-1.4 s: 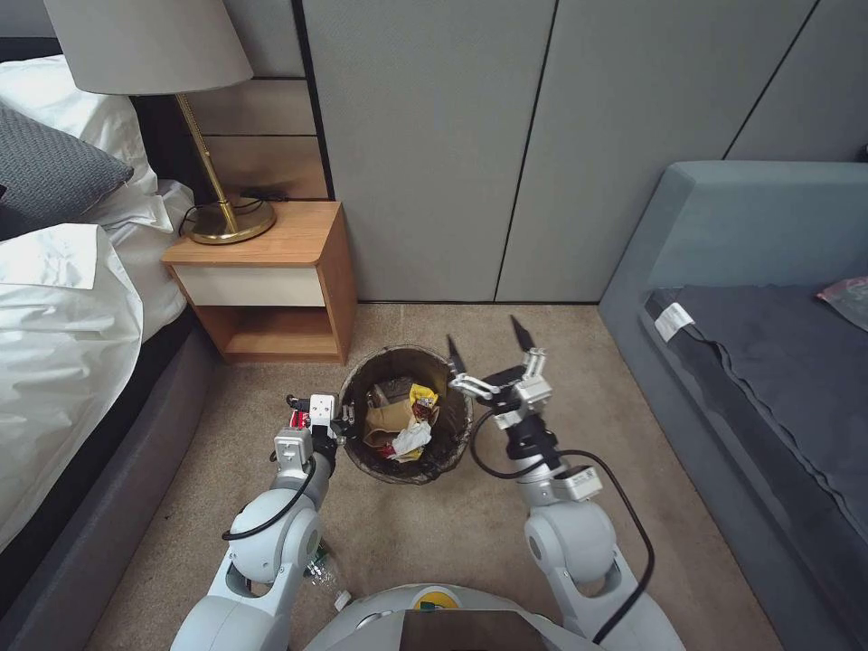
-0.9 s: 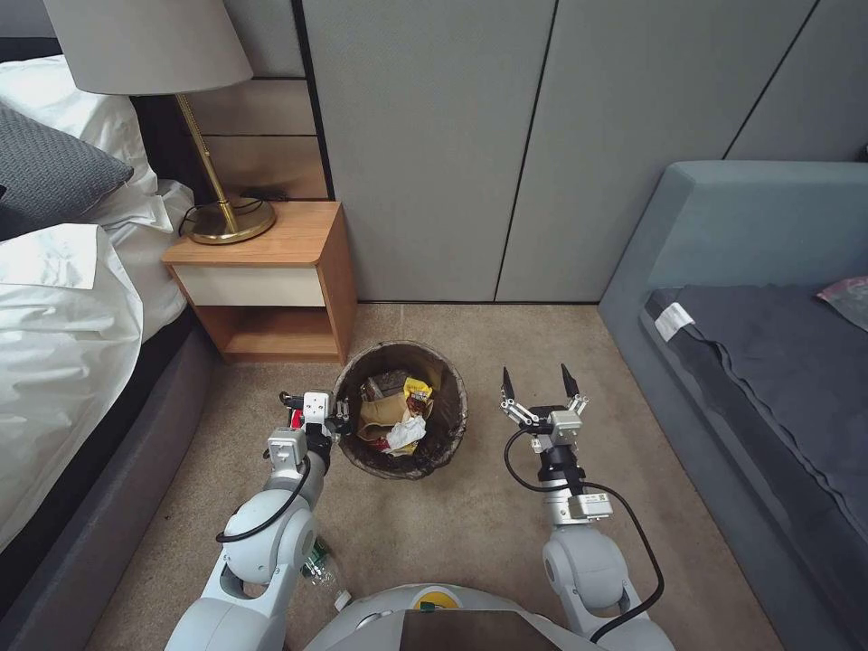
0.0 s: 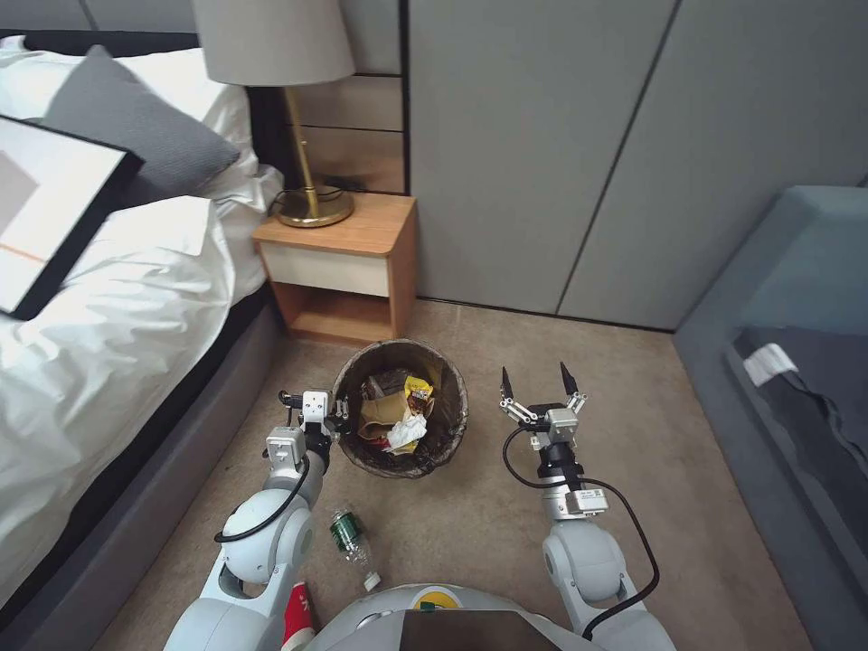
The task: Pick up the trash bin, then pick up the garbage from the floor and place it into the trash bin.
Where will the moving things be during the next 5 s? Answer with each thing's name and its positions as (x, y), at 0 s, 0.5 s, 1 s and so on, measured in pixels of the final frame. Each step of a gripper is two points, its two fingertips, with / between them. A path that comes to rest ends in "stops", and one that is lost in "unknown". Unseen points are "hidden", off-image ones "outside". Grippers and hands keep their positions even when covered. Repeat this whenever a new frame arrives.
clear plastic bottle with green label: (353, 544) (397, 540) (441, 537) (468, 534) stops
red paper cup with white base: (289, 624) (326, 599) (363, 574) (386, 559) stops
robot's right gripper: (559, 364)/(504, 369) (561, 362)/(506, 366) (561, 360)/(506, 365) (561, 358)/(506, 363) (562, 357)/(506, 361) (564, 350)/(512, 349) (546, 364)/(503, 360) (539, 389)/(502, 386) (542, 394)/(505, 390) (547, 408)/(510, 404) (543, 423)/(511, 419)

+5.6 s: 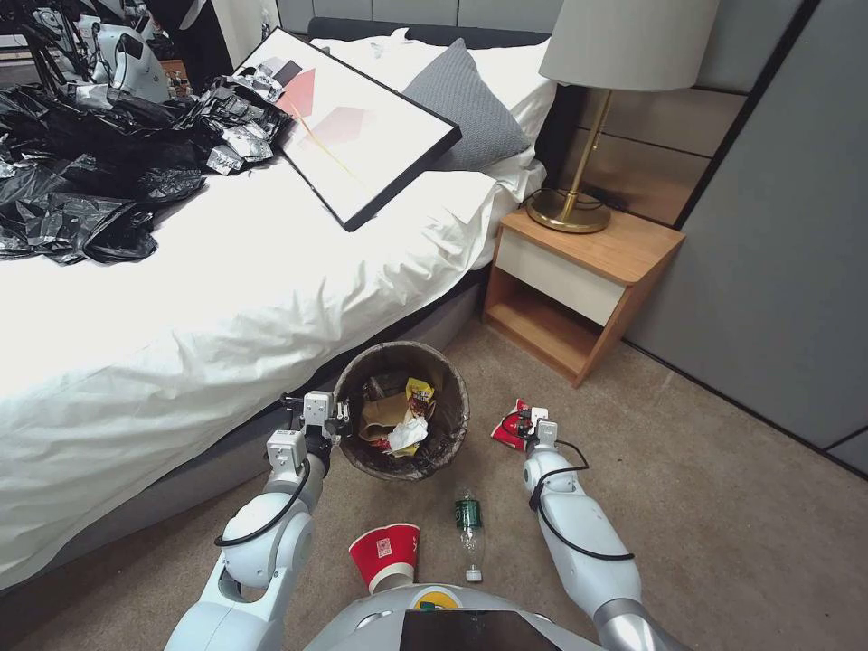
red paper cup with white lettering: (515, 427) (506, 387) (496, 346) (487, 305) (455, 345) (423, 384) (425, 401) (429, 418) (426, 418) (422, 417) (419, 414)
robot's right gripper: (533, 427)/(517, 425) (533, 420)/(525, 419) (534, 366)/(529, 365) (529, 304)/(523, 304) (489, 293)/(483, 296) (437, 347)/(431, 351) (435, 370)/(416, 381) (445, 370)/(402, 397) (448, 364)/(403, 392) (541, 316)/(479, 332) (565, 358)/(506, 365)

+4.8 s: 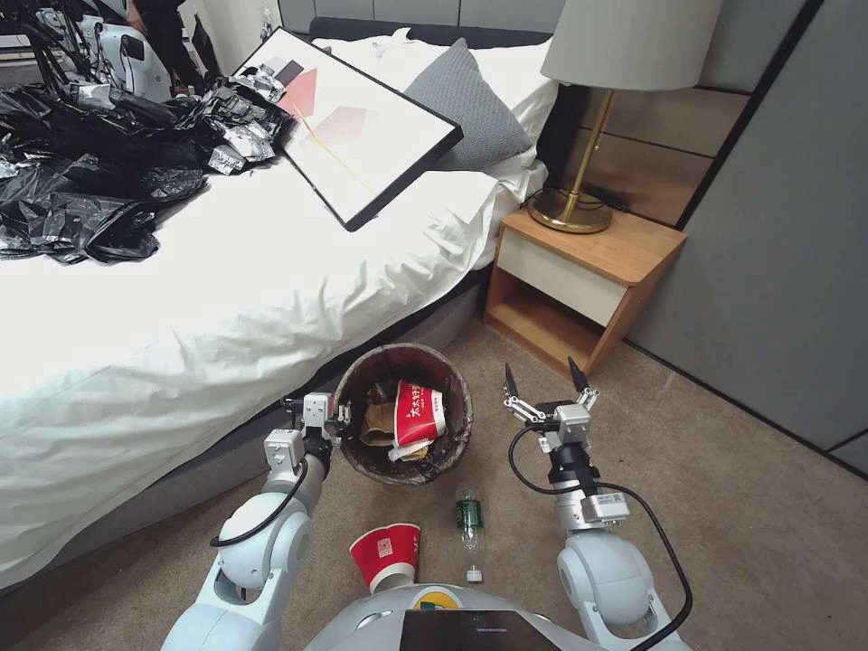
dark brown trash bin: (403, 414) (403, 412) (398, 408) (397, 407) (397, 407) (397, 408) (390, 403) (379, 394) stops
red paper cup with white lettering: (419, 415) (419, 414) (414, 410) (413, 408) (414, 409) (414, 409) (407, 404) (396, 395) (392, 392) (395, 393) (399, 395)
clear plastic bottle with green label: (469, 534) (469, 534) (469, 534) (469, 530) (469, 515) (467, 491) stops
red paper cup with white base: (387, 559) (387, 559) (387, 559) (387, 554) (389, 539) (391, 512) (392, 502) stops
robot's left gripper: (352, 389)/(354, 389) (351, 387)/(352, 387) (344, 384)/(346, 384) (344, 383)/(346, 383) (345, 384)/(347, 384) (346, 384)/(347, 384) (344, 382)/(345, 382) (320, 369)/(322, 369) stops
robot's right gripper: (567, 354)/(507, 361) (563, 354)/(504, 361) (552, 364)/(499, 366) (555, 355)/(500, 358) (555, 355)/(500, 358) (558, 353)/(502, 356) (557, 345)/(502, 349) (519, 352)/(475, 354) (488, 414)/(450, 418) (486, 453)/(449, 459) (488, 473)/(451, 480)

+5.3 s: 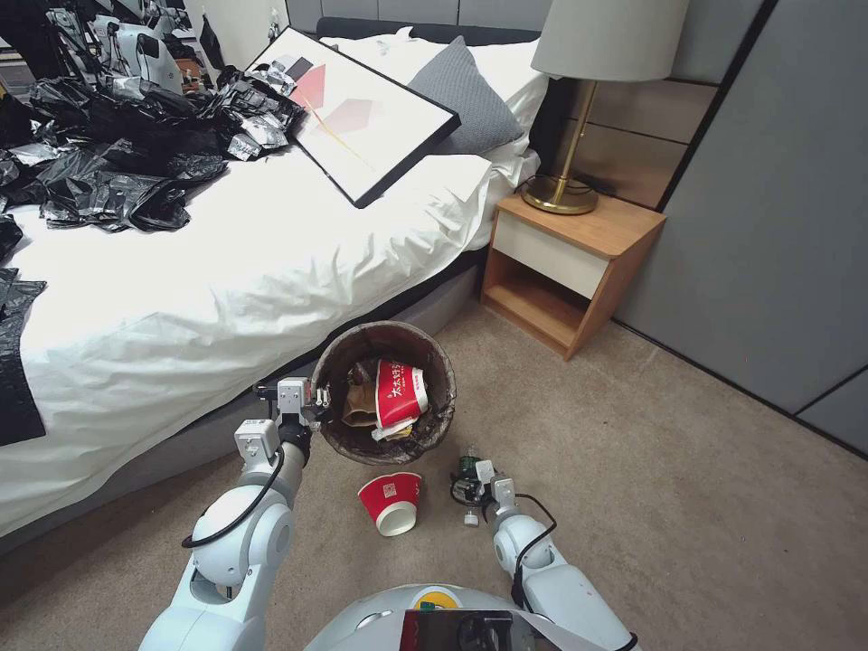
dark brown trash bin: (384, 393) (385, 395) (386, 396) (390, 401) (396, 409) (400, 412) (403, 412) (406, 412) (407, 412) (404, 413) (400, 411)
red paper cup with white lettering: (400, 395) (401, 396) (402, 398) (406, 404) (412, 412) stops
clear plastic bottle with green label: (469, 486) (476, 481) (484, 449) (484, 360) (442, 332) (408, 359) (397, 381) (386, 407) (378, 432) (375, 438) (371, 437)
robot's left gripper: (329, 370)/(330, 370) (330, 372)/(332, 372) (331, 373)/(332, 372) (334, 376)/(335, 376) (343, 386)/(344, 386) (347, 389)/(349, 389) (352, 390)/(353, 390) (353, 388)/(354, 388) (353, 388)/(355, 388) (352, 389)/(353, 389) (345, 387)/(346, 387)
robot's right gripper: (484, 474)/(450, 482) (476, 473)/(460, 476) (479, 461)/(467, 463) (494, 326)/(479, 327) (441, 294)/(423, 305) (377, 353)/(361, 368) (371, 374)/(357, 388) (377, 377)/(353, 399) (391, 370)/(347, 413) (425, 313)/(371, 357) (544, 300)/(479, 317)

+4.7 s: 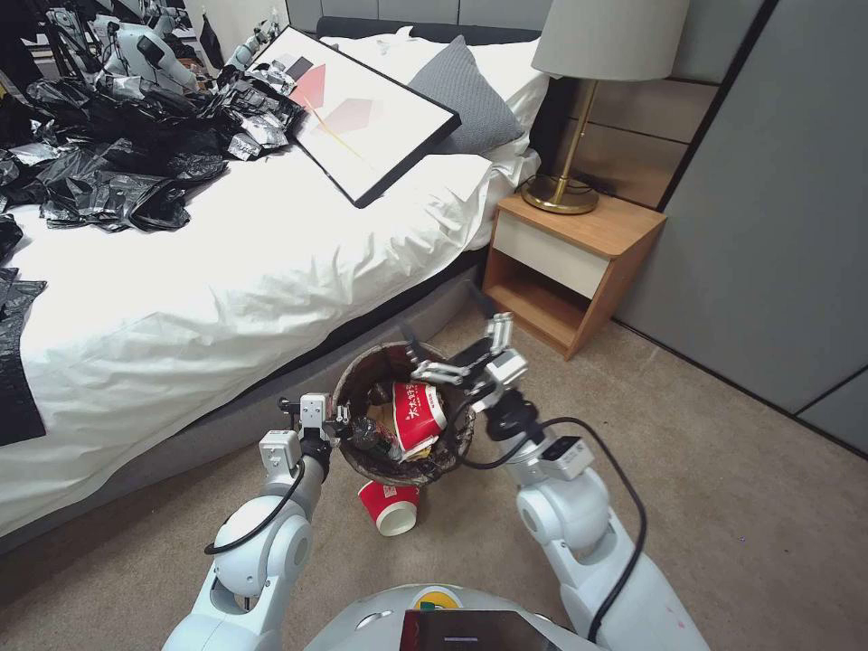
red paper cup with white lettering: (418, 416) (414, 411) (414, 410) (415, 410) (417, 407) (419, 404) (416, 402) (412, 400) (414, 400) stops
clear plastic bottle with green label: (374, 439) (369, 435) (370, 434) (370, 433) (371, 431) (373, 429) (370, 426) (366, 423) (368, 423) stops
red paper cup with white base: (392, 502) (392, 502) (409, 500) (426, 498) (455, 501) (486, 506) (486, 506) (486, 506) (486, 505) (485, 499) (483, 489)
robot's left gripper: (350, 389)/(351, 389) (344, 386)/(345, 386) (344, 384)/(345, 384) (345, 383)/(346, 383) (347, 383)/(348, 383) (349, 380)/(351, 380) (339, 374)/(341, 374) (338, 372)/(339, 372) (340, 373)/(342, 373) (345, 377)/(346, 377) (346, 379)/(348, 379)
robot's right gripper: (474, 287)/(412, 323) (563, 319)/(499, 331) (557, 335)/(498, 344) (557, 335)/(498, 344) (555, 334)/(496, 344) (553, 332)/(495, 341) (546, 381)/(498, 386) (544, 427)/(501, 442) (535, 450)/(499, 478) (516, 481)/(494, 522) (505, 475)/(484, 510)

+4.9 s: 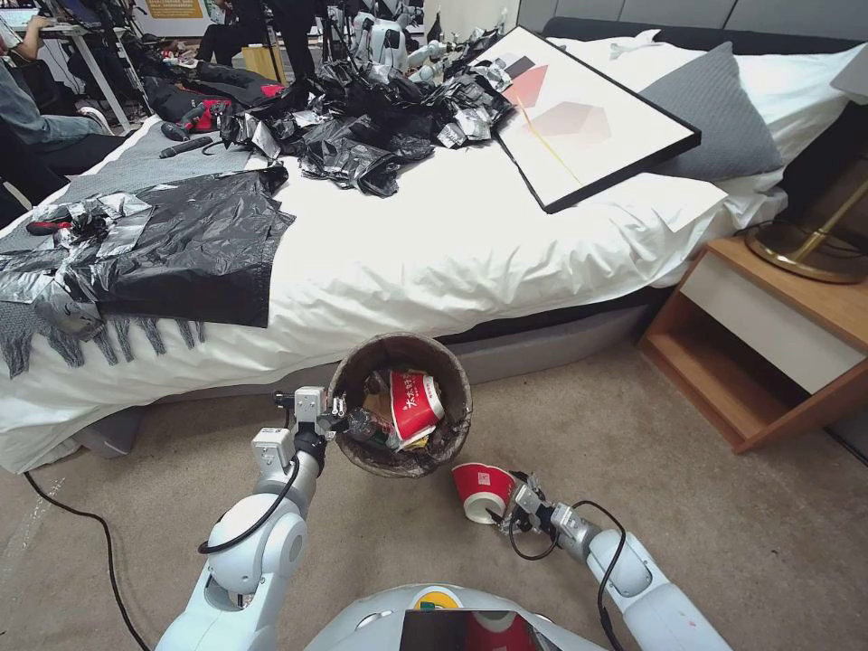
dark brown trash bin: (400, 406) (401, 406) (401, 406) (402, 406) (401, 404) (404, 407) (411, 419) stops
red paper cup with white lettering: (416, 406) (417, 406) (418, 406) (419, 406) (417, 404) (420, 409) (426, 419) stops
clear plastic bottle with green label: (370, 429) (371, 429) (372, 429) (373, 429) (371, 427) (375, 432) (381, 444) stops
red paper cup with white base: (483, 491) (483, 479) (480, 476) (481, 475) (509, 425) (511, 334) (430, 313) (381, 395) (391, 415) (405, 423) (419, 428)
robot's left gripper: (346, 379)/(348, 379) (347, 380)/(349, 380) (348, 379)/(349, 379) (348, 379)/(349, 379) (349, 379)/(350, 379) (347, 378)/(348, 378) (358, 391)/(359, 391) stops
robot's right gripper: (508, 476)/(486, 513) (498, 475)/(485, 494) (495, 478)/(494, 479) (496, 476)/(496, 477) (502, 465)/(502, 466) (557, 386)/(557, 386) (482, 323)/(482, 323) (423, 396)/(423, 396) (423, 417)/(423, 417) (434, 414)/(424, 425) (455, 383)/(422, 415)

